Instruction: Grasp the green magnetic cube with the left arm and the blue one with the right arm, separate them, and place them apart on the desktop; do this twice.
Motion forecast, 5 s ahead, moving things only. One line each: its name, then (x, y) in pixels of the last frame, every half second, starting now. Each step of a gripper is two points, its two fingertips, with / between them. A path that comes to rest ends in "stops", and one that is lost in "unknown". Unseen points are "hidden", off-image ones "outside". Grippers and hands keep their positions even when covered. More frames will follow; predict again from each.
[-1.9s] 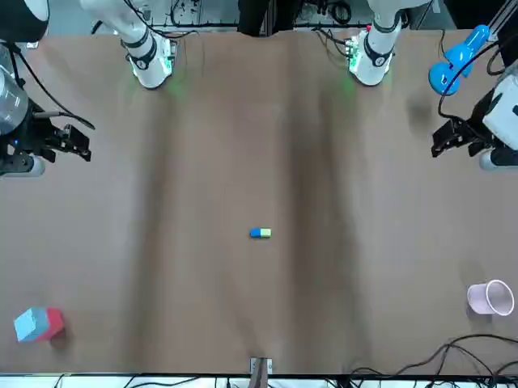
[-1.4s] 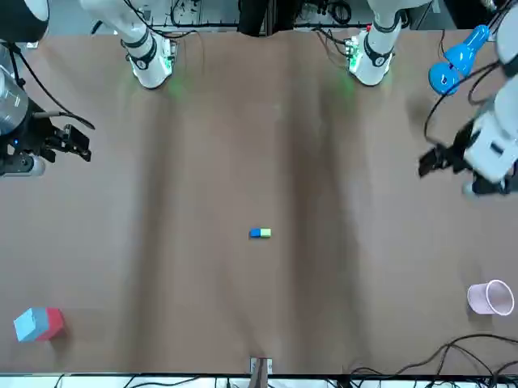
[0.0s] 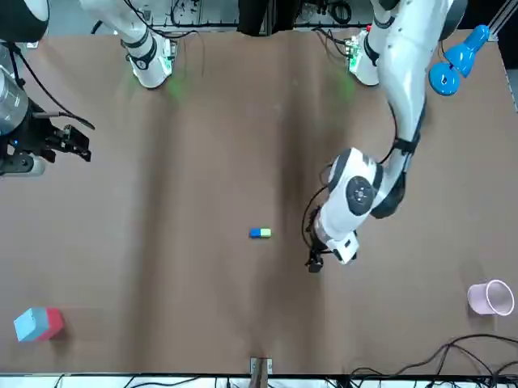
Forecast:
left gripper: (89, 159)/(89, 151) (104, 169)/(108, 160) (177, 201)/(184, 192) (220, 224)/(227, 216) (235, 238)/(242, 229) (244, 242)/(249, 231) (251, 243)/(255, 228) (253, 241)/(256, 227) stops
right gripper: (316, 272)/(309, 264) (300, 266)/(293, 258) (286, 259)/(280, 249) (276, 248)/(273, 235) (275, 246)/(272, 231) (274, 245)/(272, 230) (273, 244)/(271, 228) (273, 243)/(270, 227) (271, 238)/(270, 227) (270, 238)/(270, 227) (274, 243)/(273, 232)

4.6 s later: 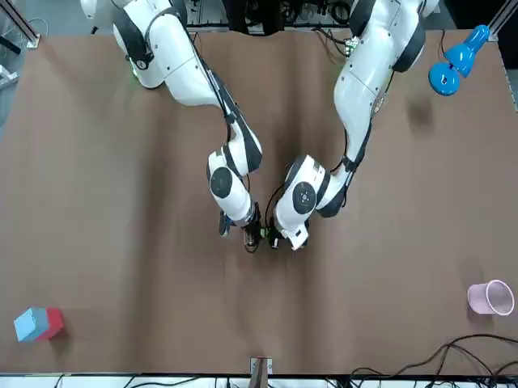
green magnetic cube: (268, 233) (273, 238) (309, 236) (329, 229) (349, 223) (324, 252) (303, 281) (296, 287) stops
right gripper: (270, 238)/(270, 228) (275, 244)/(274, 234) (312, 242)/(310, 231) (332, 235)/(330, 225) (352, 228)/(350, 218) (328, 258)/(325, 247) (305, 286)/(304, 276) (297, 292)/(296, 282) (301, 292)/(296, 282) (282, 257)/(279, 247) (274, 248)/(271, 235)

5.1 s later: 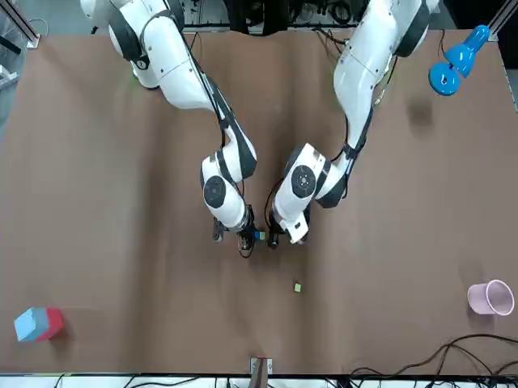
right gripper: (273, 247)/(270, 234) (267, 248)/(265, 232) (265, 245)/(264, 231) (263, 242)/(262, 230) (263, 241)/(262, 230) (263, 241)/(262, 230) (263, 241)/(262, 230) (264, 241)/(263, 231) (264, 242)/(264, 231) (266, 243)/(265, 232) (278, 242)/(276, 231)

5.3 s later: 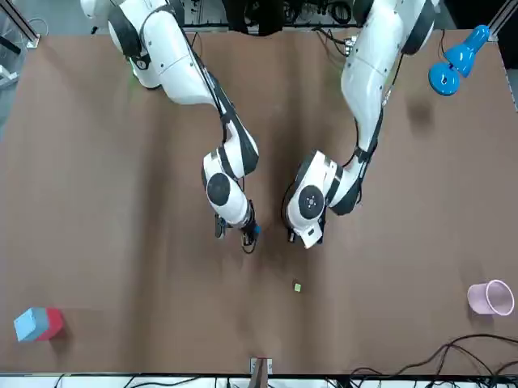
left gripper: (253, 236)/(254, 226) (253, 234)/(254, 223) (247, 243)/(250, 227) (225, 249)/(231, 236) (207, 246)/(214, 236) (204, 247)/(211, 237) (203, 248)/(211, 237) (203, 248)/(211, 238) (212, 245)/(220, 236) stops
right gripper: (291, 238)/(290, 227) (295, 196)/(293, 186) (289, 149)/(288, 140) (291, 122)/(289, 111) (293, 116)/(291, 105) (295, 184)/(292, 172) (292, 233)/(289, 223) (276, 239)/(272, 227) (270, 240)/(266, 226) (264, 237)/(260, 223) (263, 236)/(259, 222)

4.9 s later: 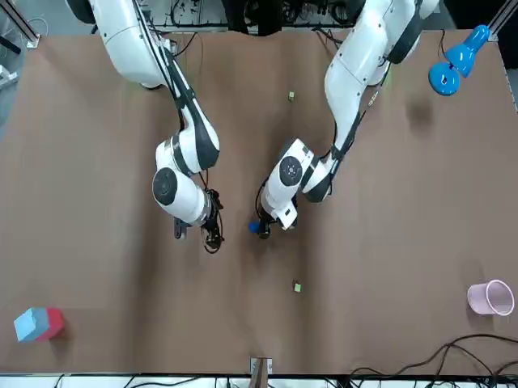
left gripper: (213, 247)/(221, 237) (216, 246)/(223, 236) (216, 246)/(223, 236) (216, 246)/(223, 236) (216, 246)/(223, 236) (216, 246)/(224, 236) (217, 245)/(224, 235) (217, 245)/(224, 235) (217, 245)/(224, 235) (222, 245)/(229, 234) (230, 244)/(237, 233)
right gripper: (263, 237)/(259, 222) (261, 232)/(258, 221) (261, 231)/(257, 219) (260, 230)/(255, 218) (260, 230)/(254, 217) (260, 230)/(254, 217) (260, 230)/(253, 217) (258, 229)/(253, 218) stops

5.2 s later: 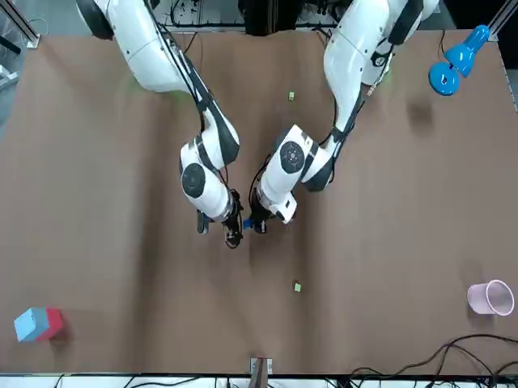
blue magnetic cube: (251, 223) (251, 221) (251, 221) (250, 221) (246, 219) (241, 216) (229, 198) stops
blue magnetic cube: (245, 224) (246, 222) (246, 221) (245, 222) (237, 201) (228, 179) (219, 145) (220, 128) (222, 123) stops
left gripper: (233, 244)/(240, 233) (236, 241)/(243, 229) (239, 236)/(244, 224) (242, 229)/(244, 218) (234, 206)/(237, 197) (227, 184)/(230, 175) (218, 150)/(221, 141) (218, 133)/(223, 124) (220, 130)/(227, 118) (225, 149)/(232, 136) (232, 175)/(236, 163)
right gripper: (255, 229)/(253, 218) (255, 227)/(253, 217) (255, 227)/(252, 216) (254, 227)/(252, 217) (250, 224)/(247, 214) (245, 221)/(242, 211) (232, 202)/(230, 193) (232, 204)/(229, 193) (250, 228)/(244, 220) (317, 243)/(307, 235) (393, 247)/(380, 238)

